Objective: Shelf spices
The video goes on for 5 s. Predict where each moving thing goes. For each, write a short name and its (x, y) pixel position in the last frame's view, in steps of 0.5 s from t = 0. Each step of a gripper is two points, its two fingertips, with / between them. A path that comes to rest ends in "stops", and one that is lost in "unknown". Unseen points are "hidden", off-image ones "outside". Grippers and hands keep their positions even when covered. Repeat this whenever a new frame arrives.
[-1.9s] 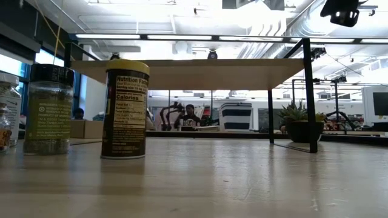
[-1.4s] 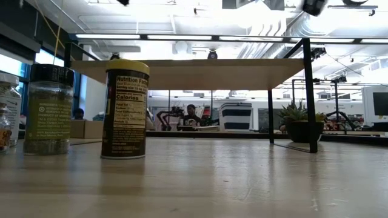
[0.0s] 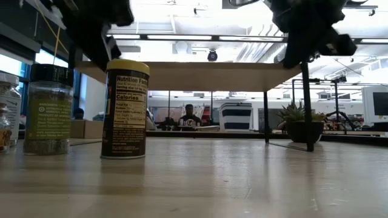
wooden shelf with black frame: (190, 86) (186, 93) stops
robot's left gripper: (113, 73)/(113, 73) (132, 86)/(132, 86) (75, 42)/(75, 42) (48, 23)/(48, 23) (28, 41)/(12, 32) (31, 56)/outside (29, 78)/outside (29, 77)/outside (31, 77)/outside (15, 91)/outside (13, 111)/outside
robot's right gripper: (285, 71)/(285, 71) (270, 81)/(270, 81) (262, 34)/(262, 34) (259, 24)/(259, 24) (265, 8)/(265, 8) (265, 9)/(265, 9) (264, 10)/(264, 10) (266, 13)/(266, 13) (267, 13)/(267, 13) (268, 16)/(268, 16) (271, 18)/(271, 18)

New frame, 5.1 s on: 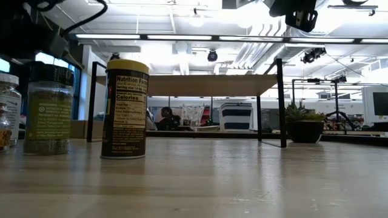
white bottle: (7, 110) (5, 102) (2, 94) (97, 6) (154, 17) (160, 42) (150, 59) (146, 61) (142, 63) stops
robot's left gripper: (12, 111)/outside (11, 119)/outside outside outside (161, 23)/(158, 19) (165, 42)/(164, 39) (151, 65)/(153, 62) (144, 71)/(152, 68) (139, 63)/(150, 60) (147, 55)/(156, 51) (176, 45)/(177, 40)
robot's right gripper: (271, 18)/(271, 18) (271, 19)/(271, 19) (271, 19)/(271, 19) (274, 18)/(274, 18) (274, 3)/(274, 3) outside outside outside outside (286, 3)/(286, 3) (286, 4)/(286, 4)

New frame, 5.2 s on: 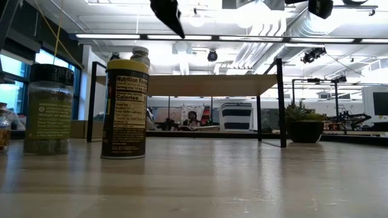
robot's left gripper: (184, 38)/(183, 37) (196, 23)/(196, 23) (186, 30)/(186, 30) (166, 64)/(166, 64) (160, 69)/(160, 69) (152, 71)/(152, 71) (160, 70)/(160, 70) (152, 24)/(152, 24) (86, 2)/(85, 1) (150, 7)/outside (143, 9)/outside
robot's right gripper: (286, 4)/(286, 4) (287, 2)/(287, 2) outside outside outside (288, 0)/(288, 0) (289, 1)/(289, 1) (294, 2)/(294, 2) outside outside outside

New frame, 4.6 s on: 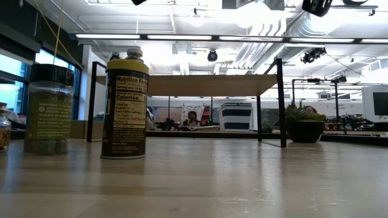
spice can with yellow lid: (125, 110) (125, 110) (125, 110) (125, 110) (124, 109) (123, 109) (116, 108) (118, 97) (138, 42) (146, 33) (149, 55)
robot's left gripper: outside (145, 17)/outside (151, 57)/(115, 38) (152, 75)/(117, 65) (145, 97)/(107, 89) (146, 102)/(108, 93) (129, 109)/(84, 102) (133, 104)/(99, 98) outside (145, 35)/(142, 30) (151, 60)/(149, 54)
robot's right gripper: outside outside (304, 2)/(304, 2) (304, 6)/(304, 6) (306, 7)/(306, 7) (306, 7)/(306, 7) (305, 8)/(305, 8) (305, 8)/(305, 8) (305, 8)/(305, 8) outside outside

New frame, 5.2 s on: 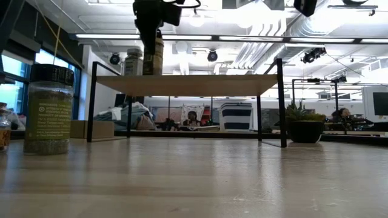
white bottle: (133, 65) (133, 65) (133, 65) (133, 65) (134, 64) (139, 64) (153, 63) (166, 62) stops
spice can with yellow lid: (153, 59) (153, 59) (153, 59) (153, 59) (153, 59) (153, 59) (156, 58) (160, 56) (160, 56) (157, 57) (142, 59)
robot's left gripper: (154, 60)/(153, 55) (153, 46)/(152, 37) (133, 32)/(138, 32) (118, 58)/(118, 58) (127, 58)/(127, 58) (130, 61)/(130, 61) (150, 63)/(150, 63) (163, 49)/(163, 49) (184, 8)/(184, 8) (181, 44)/(181, 44) (160, 53)/(160, 53)
robot's right gripper: outside (268, 1)/(268, 1) (266, 6)/(266, 6) stops

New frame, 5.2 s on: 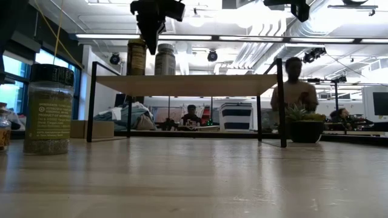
white bottle: (165, 62) (165, 62) (165, 62) (165, 62) (165, 62) (164, 62) (157, 63) (153, 62) (148, 62) stops
robot's left gripper: (153, 55)/(153, 55) (154, 43)/(154, 43) (152, 52)/(152, 52) (142, 59)/(142, 59) (185, 17)/(185, 17) (200, 62)/(200, 62) (183, 70)/(183, 70) (175, 70)/(175, 70) (184, 45)/(184, 45) (76, 16)/(75, 16) (59, 37)/(39, 30)
robot's right gripper: (264, 4)/(264, 4) (264, 4)/(264, 4) (264, 5)/(264, 5) (265, 5)/(265, 5) (262, 1)/(262, 1) outside (259, 0)/(259, 0) outside outside outside outside

